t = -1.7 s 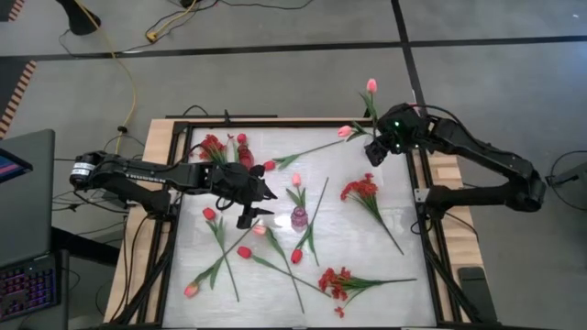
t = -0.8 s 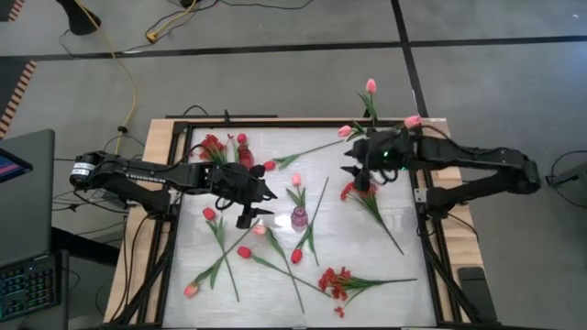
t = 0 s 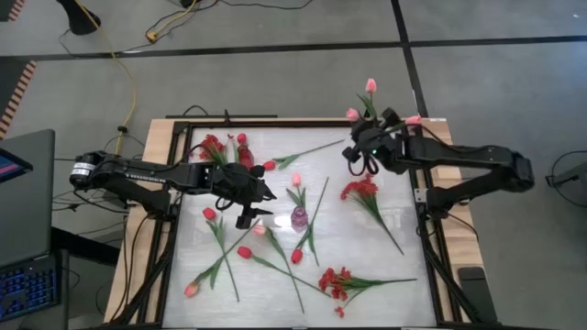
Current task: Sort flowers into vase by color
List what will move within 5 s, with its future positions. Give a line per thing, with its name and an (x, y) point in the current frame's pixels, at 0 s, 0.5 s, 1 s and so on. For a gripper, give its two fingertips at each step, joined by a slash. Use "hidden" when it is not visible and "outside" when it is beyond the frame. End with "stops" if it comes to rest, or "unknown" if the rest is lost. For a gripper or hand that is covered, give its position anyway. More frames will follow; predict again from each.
peach-pink tulip: (280, 259) (280, 259) (280, 259) (280, 259) (280, 259) (280, 259) (280, 259) (274, 253) (264, 241) (269, 226) (284, 209)
robot's left gripper: (276, 199)/(273, 213) (276, 199)/(273, 213) (268, 205)/(265, 218) (268, 225)/(262, 238) (286, 245)/(277, 256) (289, 254)/(280, 264) (287, 254)/(279, 262) (280, 255)/(280, 255) (274, 232)/(274, 232) (268, 211)/(268, 211) (276, 193)/(276, 193)
robot's right gripper: (356, 123)/(357, 121) (352, 142)/(353, 140) (354, 191)/(354, 190) (339, 221)/(339, 220) (340, 234)/(340, 233) (340, 234)/(340, 233) (340, 234)/(340, 233) (338, 234)/(337, 233) (336, 233)/(337, 232) (313, 217)/(314, 211) (297, 212)/(296, 200)

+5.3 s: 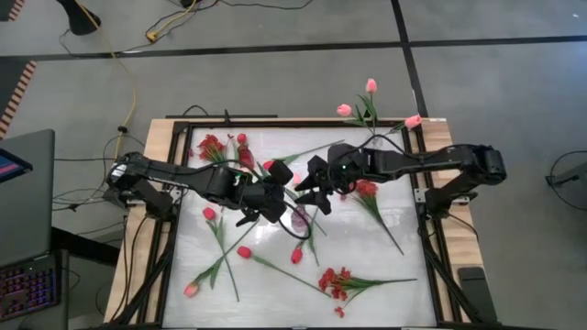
peach-pink tulip: (293, 198) (291, 193) (290, 188) (289, 184) (295, 173) (327, 142) (352, 127) (372, 115) (371, 117) (371, 117) (365, 125)
robot's left gripper: (283, 189)/(283, 189) (286, 182)/(286, 182) (288, 183)/(288, 183) (290, 183)/(287, 187) (283, 182)/(278, 193) (249, 191)/(243, 204) (269, 193)/(267, 206) (276, 193)/(273, 206) stops
robot's right gripper: (295, 201)/(295, 189) (296, 199)/(296, 187) (297, 195)/(297, 191) (298, 193)/(298, 192) (308, 180)/(308, 179) (340, 156)/(340, 155) (365, 143)/(365, 142) (374, 132)/(375, 132) (373, 134)/(374, 133) (373, 134)/(374, 133) (369, 145)/(369, 144)

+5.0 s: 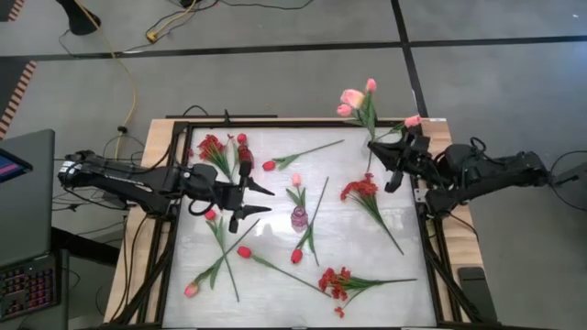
peach-pink tulip: (365, 125) (364, 137) (377, 125) (377, 113) (377, 109) (376, 106) (373, 105) (369, 109) (369, 111) (367, 116) (364, 120)
robot's right gripper: (369, 145)/(369, 144) (366, 153)/(367, 152) (376, 138)/(377, 138) (379, 128)/(379, 128) (383, 117)/(383, 117) (381, 113)/(381, 112) (374, 116)/(374, 116) (373, 119)/(373, 118) (374, 123)/(374, 123) (374, 124)/(378, 123) (369, 128)/(379, 123)

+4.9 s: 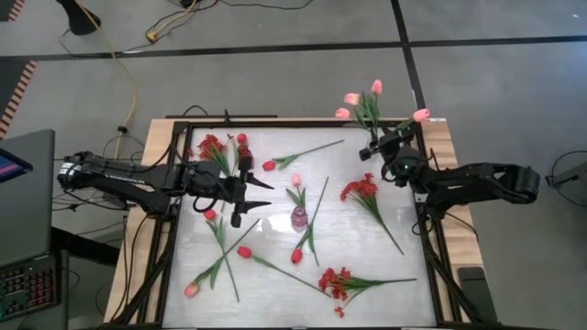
peach-pink tulip: (365, 120) (359, 125) (354, 140) (361, 137) (374, 132) (372, 130) (367, 128) stops
pink tulip: (360, 127) (353, 133) (350, 144) (355, 137) (366, 118) (366, 117) (362, 120) stops
pink tulip: (375, 114) (368, 116) (354, 126) (362, 123) (372, 119) stops
pink tulip: (400, 127) (393, 127) (384, 124) (393, 119) (390, 121) (391, 122) stops
robot's left gripper: (274, 189)/(271, 202) (273, 189)/(271, 202) (273, 190)/(271, 203) (273, 190)/(271, 203) (273, 190)/(270, 203) (272, 190)/(270, 203) (272, 190)/(270, 203) (272, 191)/(270, 204) (270, 193)/(267, 206) (257, 200)/(256, 211) (234, 220)/(235, 229)
robot's right gripper: (370, 127)/(378, 123) (361, 132)/(372, 125) (362, 138)/(372, 130) (369, 137)/(380, 130) (367, 144)/(378, 137) (369, 145)/(380, 140) (369, 142)/(381, 137) (367, 142)/(376, 136) (357, 168)/(360, 161) (347, 204)/(348, 194) (341, 225)/(341, 214)

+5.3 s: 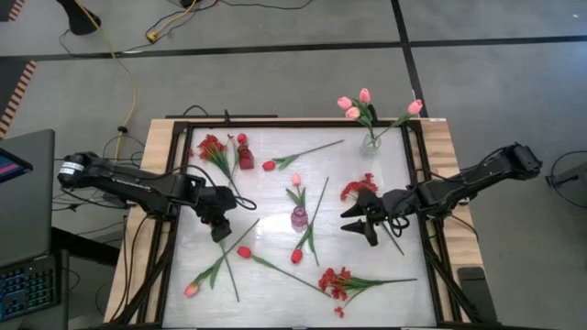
peach-pink tulip: (217, 262) (217, 262) (217, 262) (217, 262) (217, 262) (217, 262) (217, 261) (227, 249) (240, 234) (253, 224) (265, 216)
red tulip: (222, 247) (222, 247) (222, 247) (222, 247) (222, 247) (222, 247) (221, 247) (226, 244) (233, 239) (237, 236) (237, 236)
robot's left gripper: (228, 225)/(231, 233) (233, 231)/(236, 238) (238, 228)/(241, 237) (237, 227)/(239, 237) (229, 235)/(233, 244) (227, 243)/(232, 252) (225, 248)/(228, 257) (235, 243)/(235, 244) (247, 224)/(247, 224) (257, 219)/(257, 219) (267, 210)/(267, 210)

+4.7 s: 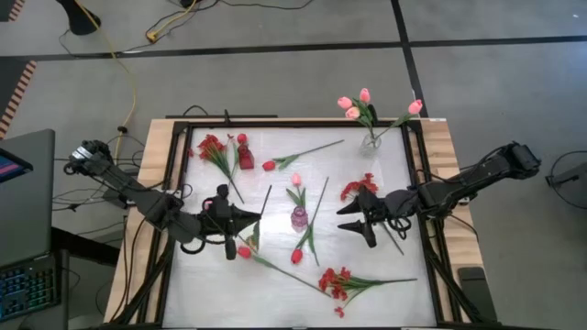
peach-pink tulip: (258, 223) (270, 212) (278, 214) (283, 217) (282, 219) (283, 218) (287, 223) (311, 203) (344, 174) (366, 159) (379, 149)
robot's left gripper: (261, 217)/(261, 217) (271, 202)/(271, 202) (280, 203)/(280, 203) (285, 205)/(285, 205) (285, 207)/(285, 207) (285, 207)/(285, 207) (284, 201)/(285, 206) (253, 172)/(258, 182) (273, 196)/(277, 211) (284, 207)/(287, 223) (285, 207)/(288, 223)
robot's right gripper: (338, 226)/(337, 213) (337, 229)/(333, 215) (306, 217)/(304, 217) (287, 216)/(286, 220) (284, 211)/(282, 215) (283, 211)/(282, 213) (287, 214)/(287, 214) (315, 196)/(315, 196) (349, 176)/(349, 176) (363, 174)/(363, 173) (383, 140)/(383, 140)

